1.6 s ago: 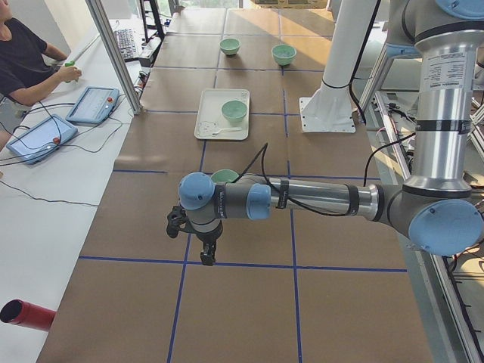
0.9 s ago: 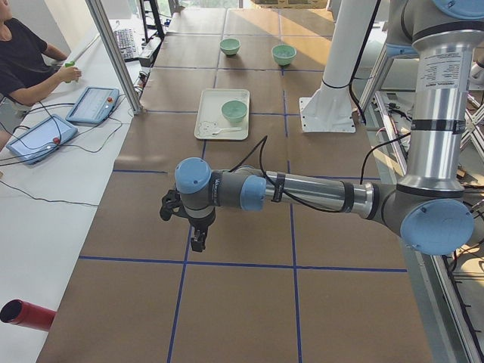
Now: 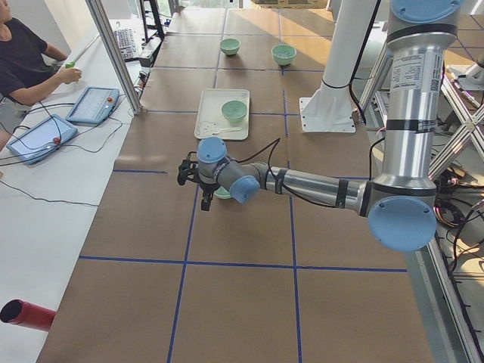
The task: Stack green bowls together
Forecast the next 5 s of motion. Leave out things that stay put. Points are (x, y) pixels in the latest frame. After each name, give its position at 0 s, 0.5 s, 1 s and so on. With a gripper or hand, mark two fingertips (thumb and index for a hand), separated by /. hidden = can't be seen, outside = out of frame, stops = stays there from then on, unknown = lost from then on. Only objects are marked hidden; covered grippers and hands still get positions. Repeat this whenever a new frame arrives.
green bowl: (224, 188) (224, 188) (224, 188) (224, 185) (225, 180) (218, 160) (216, 141) (220, 125) (225, 108) (228, 100) (230, 102)
hand on the left: (75, 69)/(81, 73) (75, 69)/(81, 73) (75, 69)/(81, 73) (71, 66)/(77, 72) (65, 63)/(71, 70) (59, 59)/(64, 66) (56, 56)/(60, 63) (59, 56)/(63, 63) (62, 57)/(66, 63) (67, 59)/(71, 65) (74, 65)/(79, 70)
hand on the right: outside outside outside outside (76, 35)/(77, 39) (76, 38)/(80, 39) (76, 41)/(82, 39) (77, 41)/(83, 39) (78, 41)/(84, 39) (79, 44)/(84, 42) (80, 49)/(86, 48)
robot's left gripper: (206, 208)/(212, 187) (214, 203)/(217, 184) (219, 205)/(221, 189) (222, 203)/(223, 195) (225, 193)/(225, 192) (224, 177)/(224, 176) (216, 152)/(216, 151) (214, 133)/(214, 132) (225, 113)/(225, 112) (234, 106)/(234, 105) (236, 108)/(235, 108)
robot's right gripper: (231, 3)/outside (231, 4)/outside (230, 10)/(230, 5) (229, 17)/(230, 12) (230, 22)/(230, 17) (228, 30)/(227, 25) (229, 41)/(229, 35) (231, 45)/(231, 40) (231, 44)/(230, 44) (226, 41)/(226, 41) (223, 39)/(223, 39)

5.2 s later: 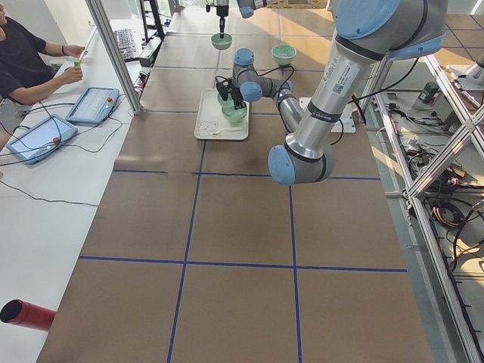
green bowl: (222, 42) (220, 41) (218, 40) (214, 44) (216, 56) (223, 71) (230, 87) (234, 97) (234, 102) stops
hand on the right: (81, 51)/(86, 51) (83, 49)/(89, 48) (84, 47)/(92, 45) (85, 45)/(92, 44) (85, 45)/(93, 44) (85, 45)/(93, 44) (86, 45)/(94, 44) (84, 42)/(90, 43) (78, 36)/(82, 39) (74, 32)/(76, 36) outside
robot's left gripper: (237, 110)/(236, 109) (238, 111)/(237, 110) (242, 117)/(235, 104) (235, 115)/(230, 101) (215, 120)/(213, 105) (205, 132)/(206, 117) (196, 148)/(200, 133) (185, 164)/(192, 148) (171, 184)/(181, 167) (166, 201)/(177, 183) (168, 220)/(179, 200)
robot's right gripper: (222, 39)/(222, 39) (221, 39)/(221, 39) (220, 39)/(220, 39) (215, 40)/(215, 40) (215, 58)/(215, 58) (220, 76)/(220, 76) (229, 90)/(229, 90) (233, 96)/(233, 95) (232, 99)/(232, 97) (229, 96)/(231, 89) (228, 74)/(229, 66)

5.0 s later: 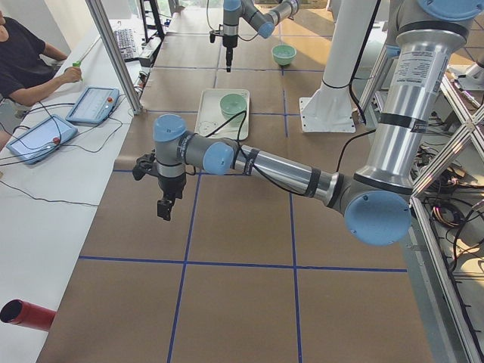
robot's left gripper: (168, 218)/(179, 198) (181, 250)/(191, 225) (203, 266)/(211, 240) (206, 263)/(214, 236) (206, 262)/(214, 235) (206, 262)/(214, 236) (206, 262)/(214, 236) (206, 262)/(213, 235) (207, 263)/(214, 236) (212, 265)/(217, 238) (212, 265)/(217, 238)
robot's right gripper: (228, 76)/(229, 68) (226, 51)/(224, 44) (225, 34)/(223, 27) (225, 18)/(223, 12) (231, 8)/(229, 3) (236, 3)/outside (239, 1)/outside stops

